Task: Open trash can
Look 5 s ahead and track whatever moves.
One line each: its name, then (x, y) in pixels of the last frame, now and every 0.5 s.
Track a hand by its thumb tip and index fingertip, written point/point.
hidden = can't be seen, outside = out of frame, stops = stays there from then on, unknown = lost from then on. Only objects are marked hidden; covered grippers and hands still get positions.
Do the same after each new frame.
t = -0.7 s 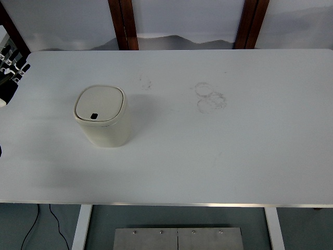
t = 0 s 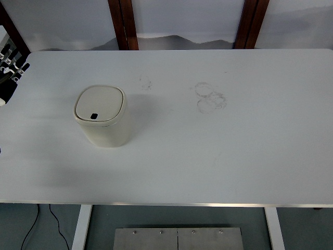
black and white robot hand: (24, 58)/(9, 45) (20, 54)/(8, 41) (16, 50)/(7, 36) (37, 45)/(33, 34) (63, 54)/(64, 42) (70, 102)/(80, 75) (72, 109)/(83, 74) (73, 119)/(83, 86) (74, 127)/(84, 96) (76, 134)/(85, 103) (78, 138)/(87, 107)

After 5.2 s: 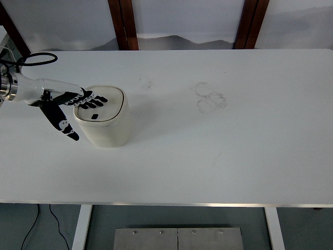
small cream trash can with hinged lid: (103, 116) (103, 116) (103, 116) (104, 116) (104, 116) (104, 116) (104, 115) (104, 108) stops
black and white robot hand: (79, 140)/(88, 108) (79, 140)/(88, 108) (79, 137)/(89, 105) (82, 136)/(91, 106) (83, 138)/(93, 107) (83, 138)/(92, 108) (86, 113)/(93, 87) (81, 82)/(91, 64) (63, 51)/(64, 38) (34, 52)/(25, 37) (16, 49)/(8, 35)

